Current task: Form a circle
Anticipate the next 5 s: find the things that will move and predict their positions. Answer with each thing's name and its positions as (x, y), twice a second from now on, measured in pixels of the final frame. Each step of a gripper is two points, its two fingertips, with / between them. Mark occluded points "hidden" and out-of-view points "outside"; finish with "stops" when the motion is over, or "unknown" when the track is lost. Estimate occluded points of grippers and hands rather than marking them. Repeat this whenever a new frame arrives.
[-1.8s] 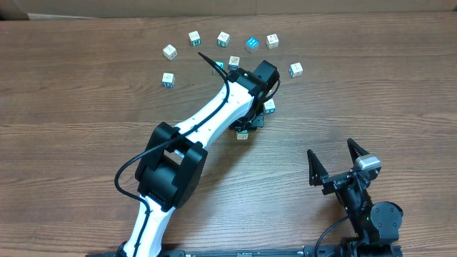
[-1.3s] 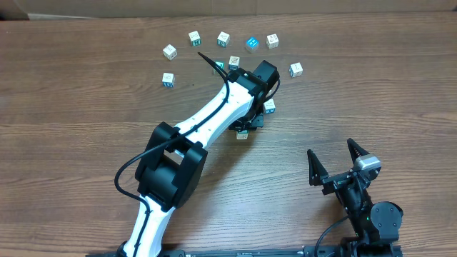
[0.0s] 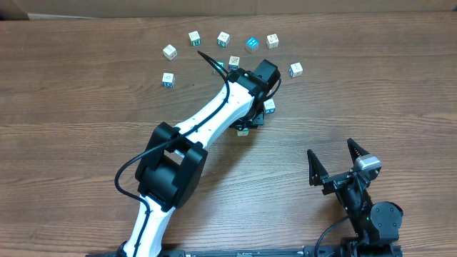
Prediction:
robot's left gripper: (236, 124)/(246, 124) (233, 124)/(249, 124) (233, 127)/(247, 127) (235, 128)/(245, 128) (236, 128)/(245, 128) (232, 129)/(249, 128) (226, 122)/(249, 121) (214, 101)/(238, 98) (194, 98)/(226, 91) stops

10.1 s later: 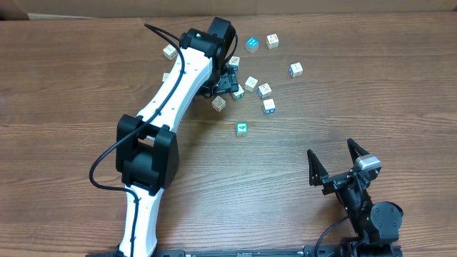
white block with green side: (237, 92) (237, 92) (237, 92) (237, 92) (237, 92) (237, 92) (237, 92) (237, 92) (238, 92) (244, 88) (258, 82)
white picture block: (251, 84) (251, 84) (251, 84) (251, 84) (251, 84) (251, 84) (251, 84) (251, 84) (251, 84) (255, 83) (268, 79)
robot's left gripper: (194, 98)/(226, 91) (194, 98)/(226, 91) (194, 98)/(226, 91) (196, 93)/(229, 85) (213, 70)/(227, 68) (207, 39)/(228, 39) (210, 56)/(227, 56) (204, 76)/(206, 76) (205, 107)/(205, 107) (227, 94)/(228, 94) (236, 77)/(244, 77)

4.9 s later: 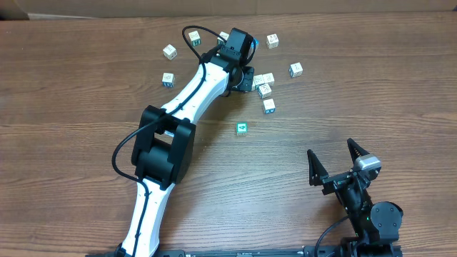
white and blue block: hidden (234, 64) hidden hidden hidden hidden (219, 70) (210, 89) (212, 99) (209, 113) (206, 126)
robot's left gripper: (239, 82)/(242, 82) (227, 43)/(243, 44) (227, 55)/(242, 57) (229, 57)/(240, 58) (231, 59)/(237, 60) (229, 55)/(235, 56) (216, 61)/(222, 62) (208, 81)/(214, 82) (210, 96)/(216, 96) (206, 112)/(212, 113) (203, 123)/(209, 124)

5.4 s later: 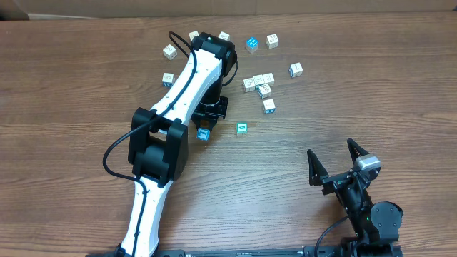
white and blue block: (203, 134) (206, 135) (207, 133) (209, 132) (212, 131) (215, 127) (216, 126) (216, 126) (217, 128) (222, 124) (227, 119)
robot's left gripper: (201, 129)/(207, 130) (204, 130)/(209, 131) (205, 128)/(211, 129) (208, 128)/(214, 128) (211, 125)/(216, 126) (213, 122)/(218, 122) (213, 120)/(219, 120) (213, 121)/(219, 121) (213, 125)/(218, 125) (219, 117)/(224, 117) (226, 114)/(231, 114)

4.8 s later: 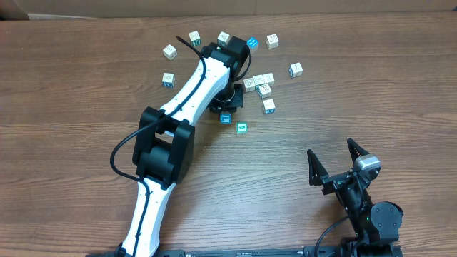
robot's left gripper: (223, 113)/(228, 113) (226, 114)/(234, 114) (223, 117)/(236, 117) (226, 117)/(233, 117) (225, 116)/(235, 116) (222, 117)/(235, 116) (207, 94)/(224, 92) (171, 99)/(204, 94) stops

